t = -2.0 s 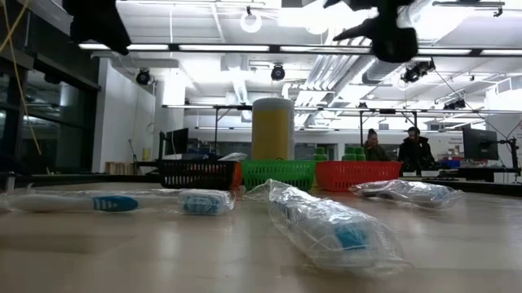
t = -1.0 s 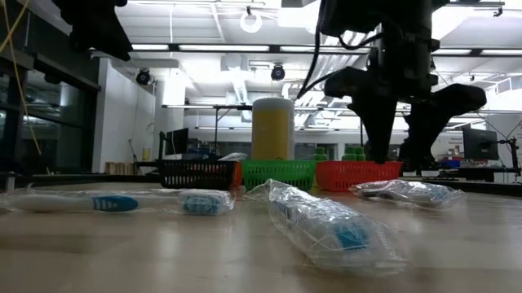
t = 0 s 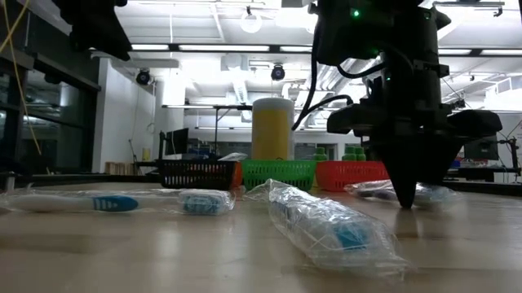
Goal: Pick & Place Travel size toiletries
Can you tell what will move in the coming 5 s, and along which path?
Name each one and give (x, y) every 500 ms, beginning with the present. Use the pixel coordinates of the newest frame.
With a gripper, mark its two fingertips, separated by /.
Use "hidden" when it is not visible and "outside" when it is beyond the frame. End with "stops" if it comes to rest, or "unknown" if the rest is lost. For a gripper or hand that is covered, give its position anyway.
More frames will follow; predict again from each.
wrapped dark-handled toothbrush: (401, 192) (395, 193) (356, 143) (260, 55) (243, 18) (241, 20) (242, 24) (229, 75) (216, 111) (210, 135) (208, 144)
robot's left gripper: (131, 57)/(134, 48) (130, 56)/(132, 47) (133, 70)/(135, 61) (185, 40)/(185, 14) (223, 21)/outside (231, 11)/outside (232, 3)/(232, 0) (225, 52)/(225, 50) (218, 90)/(219, 89) (222, 129)/(223, 129) (215, 138)/(217, 139)
robot's right gripper: (408, 212)/(424, 212) (410, 205)/(420, 206) (369, 149)/(376, 153) (269, 63)/(272, 69) (244, 22)/(245, 30) (243, 27)/(244, 34) (244, 30)/(245, 40) (272, 29)/(277, 59) (292, 25)/(300, 50) (292, 28)/(300, 53) (296, 34)/(305, 58)

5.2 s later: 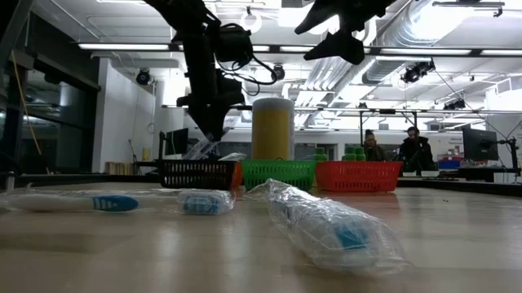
wrapped dark-handled toothbrush: (207, 145) (211, 161) stops
robot's left gripper: (212, 138)/(219, 139) (201, 129)/(210, 130) (194, 103)/(204, 102) (166, 88)/(170, 83) (118, 110)/(111, 105) (78, 130)/(63, 125) (84, 138)/(68, 130) (69, 157)/(46, 150) (79, 154)/(62, 147) (86, 137)/(65, 130) (115, 116)/(99, 106)
robot's right gripper: (296, 34)/(305, 58) (296, 36)/(305, 59) (299, 38)/(310, 63) (301, 26)/(313, 55) (302, 19)/(316, 48) (304, 12)/(318, 44) (307, 11)/(317, 43) (267, 19)/(272, 51) (278, 98)/(308, 137) (304, 86)/(347, 126) (246, 56)/(277, 104)

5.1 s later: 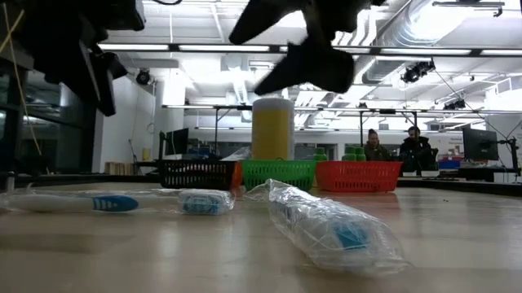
wrapped blue toothbrush: (323, 225) (323, 225) (334, 223) (376, 212) (369, 201) (361, 197) (360, 197) (359, 197) (357, 192) (329, 141) (280, 53)
robot's left gripper: (116, 111)/(101, 100) (122, 99)/(108, 86) (122, 99)/(109, 86) (122, 98)/(110, 85) (123, 98)/(110, 85) (123, 98)/(110, 85) (123, 98)/(111, 84) (124, 98)/(111, 84) (126, 98)/(114, 85) (142, 90)/(137, 78) (189, 17)/(194, 1)
robot's right gripper: (238, 44)/(261, 93) (261, 152)/(261, 152) (286, 196)/(286, 196) (358, 239)/(358, 239) (381, 228)/(381, 228) (369, 119)/(369, 119) (398, 170)/(385, 169) (383, 200)/(372, 199) (373, 204)/(370, 204) (340, 155)/(340, 155) (271, 41)/(271, 42)

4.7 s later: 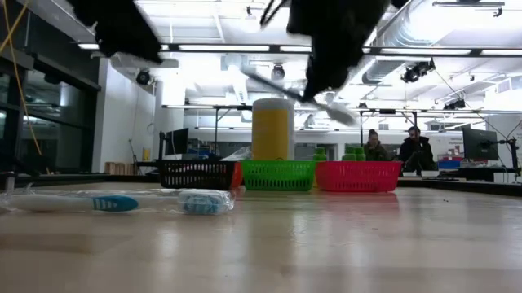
wrapped blue toothbrush: (300, 97) (266, 24) (252, 12) (234, 3) (231, 7) (224, 22) (208, 73) (205, 120) (207, 141) (209, 155) (209, 155)
robot's left gripper: (162, 62)/(161, 49) (204, 9)/outside outside outside outside outside (214, 61)/(215, 60) (215, 112)/(217, 112) (214, 138)/(216, 138) (214, 133)/(222, 134) (207, 97)/(214, 94)
robot's right gripper: (306, 105)/(306, 105) (254, 10)/(254, 11) outside outside outside outside/(240, 10) outside/(286, 10) outside/(289, 16) (287, 1)/(292, 22) (287, 1)/(292, 22) (292, 10)/(297, 31)

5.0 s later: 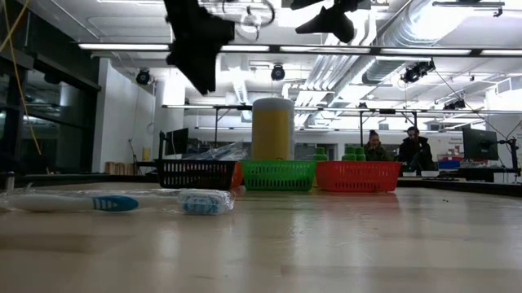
wrapped white and blue toothbrush: (117, 202) (117, 202) (117, 202) (117, 202) (119, 201) (147, 147) (181, 80) (214, 13) hidden hidden hidden
robot's left gripper: (207, 97)/(214, 94) (176, 95)/(173, 89) (158, 126)/(142, 117) (167, 191)/(136, 185) (159, 217)/(140, 221) (152, 213)/(150, 213) (218, 62)/(218, 62) outside outside outside outside
robot's right gripper: (292, 10)/(297, 31) (294, 6)/(298, 30) (295, 3)/(298, 28) (301, 9)/(302, 34) (307, 18)/(308, 40) (312, 21)/(312, 43) (319, 27)/(318, 49) (273, 2)/(271, 25) outside/(247, 5) outside outside

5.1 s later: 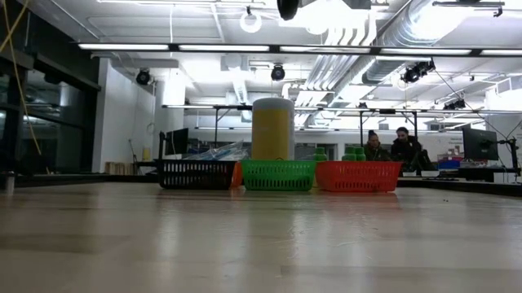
wrapped white and blue toothbrush: hidden hidden (253, 0) hidden hidden hidden (246, 1) (237, 9) (222, 47) (206, 103) (202, 133)
robot's left gripper: outside outside outside outside/(241, 2) outside/(250, 11) outside/(248, 2) outside (244, 9)/(243, 10) (215, 65)/(215, 66) (203, 110)/(204, 110) (199, 140)/(199, 140)
robot's right gripper: outside outside outside outside outside outside outside outside outside outside/(278, 15) outside/(280, 21)

